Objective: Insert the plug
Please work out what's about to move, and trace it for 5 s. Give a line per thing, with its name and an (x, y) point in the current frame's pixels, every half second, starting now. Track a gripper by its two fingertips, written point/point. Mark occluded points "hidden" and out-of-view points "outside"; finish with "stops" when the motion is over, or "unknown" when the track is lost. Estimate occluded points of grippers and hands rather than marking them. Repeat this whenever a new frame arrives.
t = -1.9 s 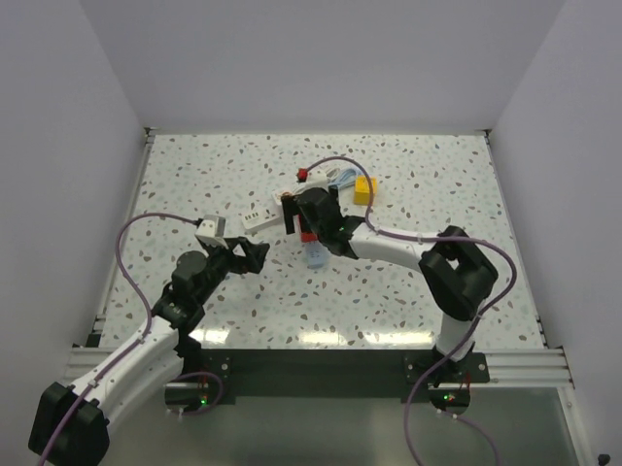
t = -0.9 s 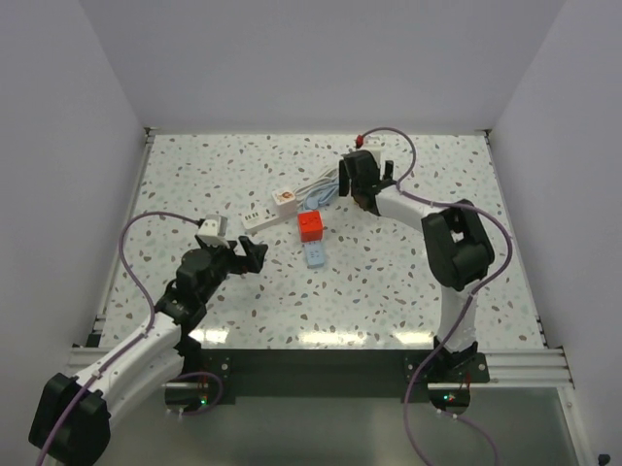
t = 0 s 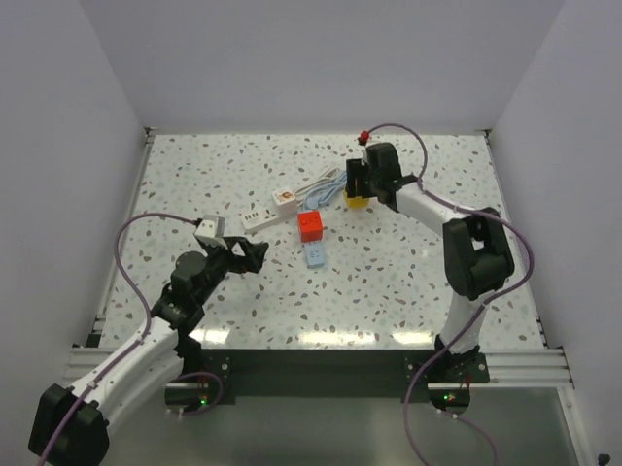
yellow cube plug: (357, 194) (344, 205) (333, 242) (329, 256) (329, 258) (328, 260) (319, 262) (301, 235) (313, 227) (326, 223) (332, 225)
robot's left gripper: (237, 237)/(266, 242) (266, 236)/(287, 257) (297, 242)/(310, 271) (317, 239)/(327, 270) (329, 252)/(333, 272) (330, 255)/(334, 276) (319, 258)/(326, 279) (299, 226)/(310, 250) (317, 212)/(322, 244) (335, 207)/(336, 241) (342, 209)/(341, 243)
robot's right gripper: (348, 188)/(368, 185) (339, 205)/(351, 190) (330, 247)/(329, 228) (327, 265)/(321, 244) (326, 266)/(320, 245) (324, 266)/(320, 245) (325, 240)/(331, 210) (329, 217)/(334, 208) (339, 211)/(328, 209) (342, 211)/(324, 216) (336, 229)/(311, 231)

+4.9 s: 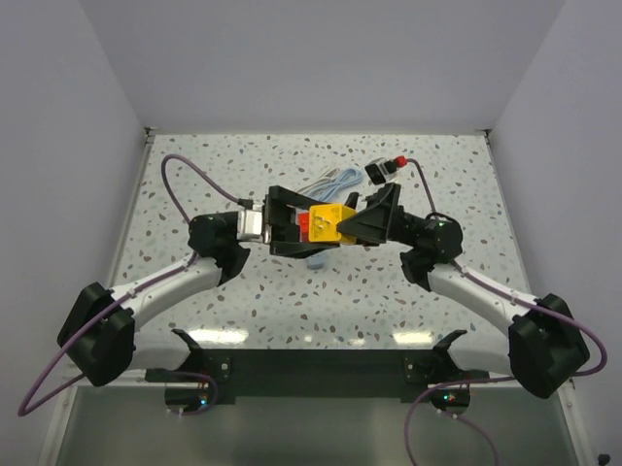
yellow cube plug: (331, 224) (334, 226) (327, 235) (326, 234) (323, 223) (328, 226) (334, 235) (345, 223) (339, 218) (335, 238) (326, 244)
robot's left gripper: (340, 208)/(339, 243) (342, 211)/(341, 245) (335, 218)/(334, 253) (334, 217)/(334, 251) (330, 207)/(336, 236) (339, 215)/(342, 243) (341, 222)/(343, 251) (316, 214)/(327, 252) (264, 223)/(289, 246) (248, 229)/(274, 245) (249, 232)/(274, 248)
robot's right gripper: (337, 225)/(314, 227) (332, 234)/(311, 235) (333, 239)/(313, 236) (331, 239)/(313, 236) (321, 223)/(312, 222) (314, 226)/(308, 230) (319, 236)/(315, 238) (335, 224)/(335, 211) (327, 218)/(336, 205) (318, 249)/(331, 241) (309, 252)/(325, 245)

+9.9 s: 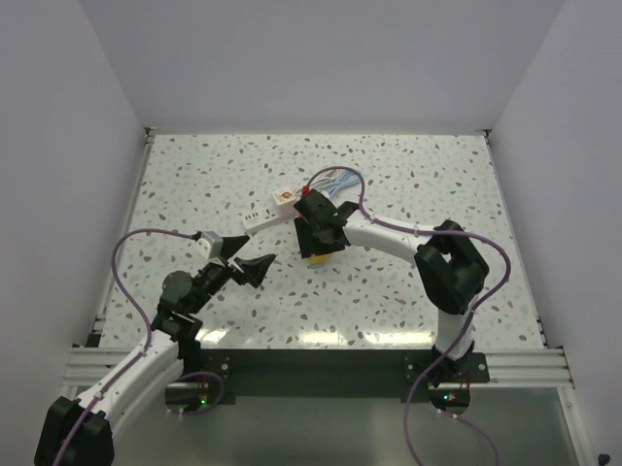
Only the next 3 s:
robot's left gripper: (248, 236)/(273, 254) (248, 236)/(273, 254) (248, 237)/(273, 254) (248, 237)/(273, 253) (247, 238)/(273, 253) (244, 238)/(270, 250) (227, 231)/(257, 236)
robot's right gripper: (308, 255)/(329, 250) (306, 256)/(327, 250) (307, 259)/(327, 253) (306, 261)/(326, 255) (306, 259)/(326, 254) (304, 256)/(333, 245) (346, 231)/(379, 223)

